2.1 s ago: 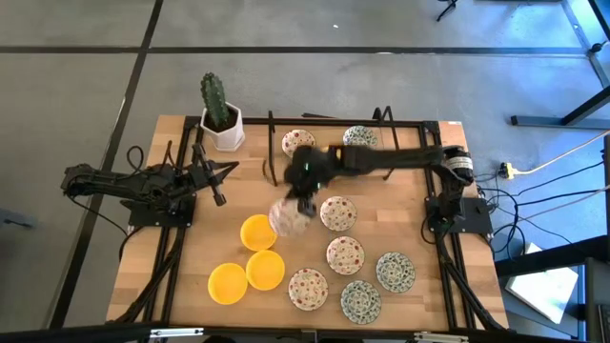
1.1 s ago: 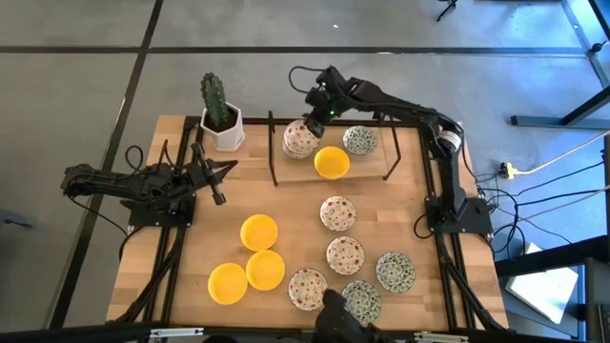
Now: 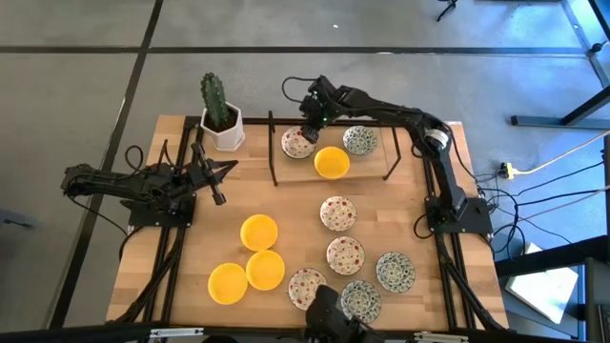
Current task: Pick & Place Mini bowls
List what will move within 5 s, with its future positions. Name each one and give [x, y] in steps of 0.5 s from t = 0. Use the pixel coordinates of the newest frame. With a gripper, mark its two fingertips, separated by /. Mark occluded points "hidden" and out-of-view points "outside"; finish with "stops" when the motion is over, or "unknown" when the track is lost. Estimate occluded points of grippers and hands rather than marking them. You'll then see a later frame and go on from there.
robot's left gripper: [238, 161]/[238, 161] [237, 160]/[237, 160] [236, 157]/[236, 158] [238, 162]/[238, 163] [242, 174]/[242, 175] [244, 180]/[244, 180] [246, 177]/[246, 178] [247, 178]/[247, 179] [246, 175]/[246, 175] [244, 173]/[244, 173] [249, 184]/[249, 185]
robot's right gripper: [302, 128]/[303, 127] [298, 126]/[300, 120] [289, 128]/[290, 120] [301, 169]/[300, 168] [319, 181]/[319, 181] [340, 198]/[340, 198] [349, 196]/[349, 196] [367, 189]/[367, 188] [368, 198]/[368, 197] stops

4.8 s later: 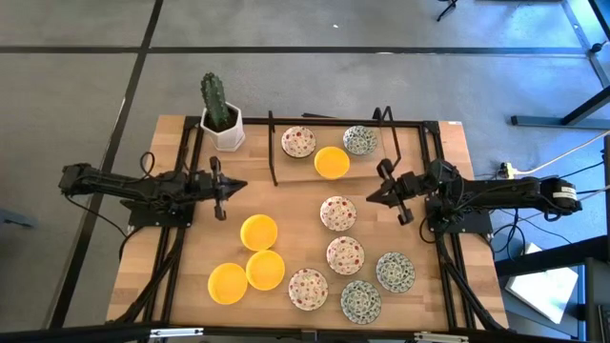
yellow mini bowl: [258, 232] [258, 232] [258, 232] [258, 232] [258, 232] [258, 232] [254, 229] [284, 204] [324, 172] [332, 163] [333, 160]
robot's left gripper: [248, 183]/[248, 183] [253, 194]/[253, 195] [244, 216]/[245, 220] [251, 209]/[254, 222] [250, 213]/[252, 225] [250, 211]/[253, 223] [251, 216]/[251, 216] [271, 195]/[271, 195] [328, 147]/[328, 147] [333, 142]/[333, 142] [333, 145]/[333, 145]

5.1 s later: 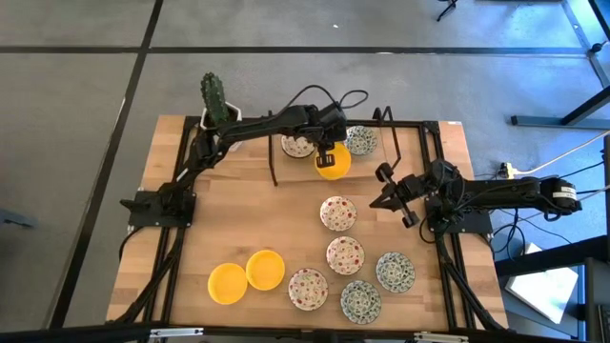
robot's left gripper: [333, 145]/[333, 145] [334, 147]/[334, 150] [339, 138]/[340, 148] [344, 140]/[345, 143] [342, 145]/[342, 145] [342, 146]/[342, 147] [325, 153]/[325, 153] [247, 164]/[247, 164] [239, 175]/[239, 175] [240, 187]/[240, 187] [240, 190]/[240, 191]
robot's right gripper: [371, 205]/[370, 204] [370, 205]/[370, 205] [370, 205]/[370, 205] [371, 206]/[370, 205] [371, 206]/[371, 205] [371, 206]/[371, 206] [371, 208]/[371, 207] [371, 207]/[370, 206] [367, 199]/[367, 199] [379, 224]/[378, 224] [393, 249]/[394, 243]

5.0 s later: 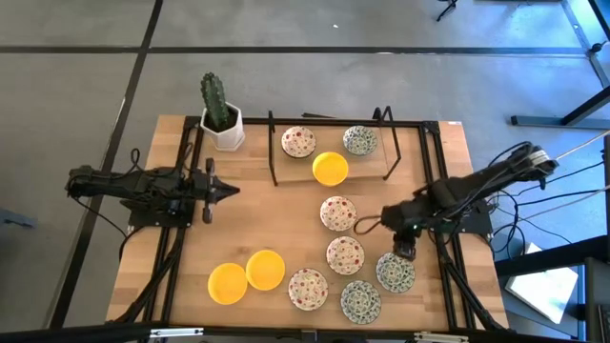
green patterned mini bowl: [396, 272] [396, 272] [396, 272] [396, 272] [397, 270] [385, 224] [368, 154] [361, 129] [362, 132] stops
robot's right gripper: [393, 249]/[394, 243] [394, 265]/[395, 250] [395, 263]/[397, 248] [398, 265]/[400, 251] [397, 260]/[397, 259] [383, 219]/[383, 218] [376, 120]/[376, 119] [360, 115]/[360, 114] [363, 118]/[363, 117] [366, 123]/[366, 122] [364, 124]/[365, 122]

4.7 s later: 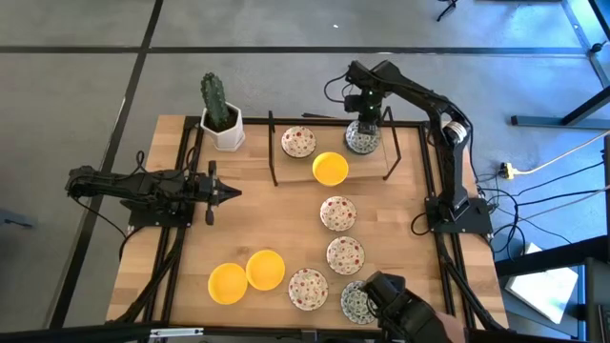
robot's right gripper: [365, 124]/[365, 123] [363, 124]/[364, 121] [364, 127]/[365, 120] [358, 114]/[361, 107] [362, 110]/[362, 110] [361, 115]/[361, 115] [364, 120]/[364, 120] [331, 121]/[331, 121] [298, 171]/[298, 171] [313, 210]/[313, 210] [340, 202]/[340, 202]

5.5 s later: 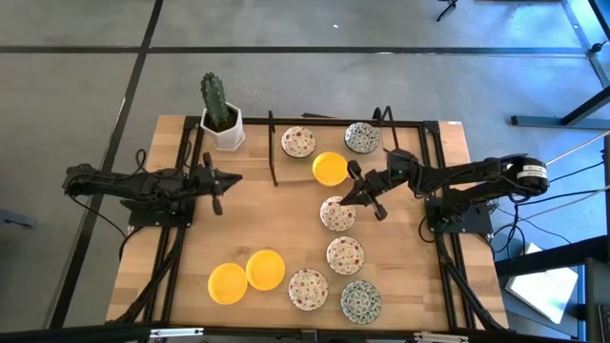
robot's left gripper: [243, 177]/[243, 177] [249, 190]/[249, 190] [253, 202]/[253, 202] [252, 196]/[252, 197] [252, 194]/[252, 195] [252, 201]/[252, 201] [252, 196]/[252, 196] [252, 198]/[252, 198] [252, 201]/[252, 201] stops
robot's right gripper: [340, 204]/[339, 203] [339, 208]/[339, 207] [345, 210]/[344, 209] [344, 196]/[344, 195] [353, 190]/[354, 190] [359, 206]/[360, 205] [348, 209]/[351, 203] [346, 209]/[354, 200] [347, 208]/[355, 200] [349, 212]/[356, 204] [349, 209]/[350, 207]

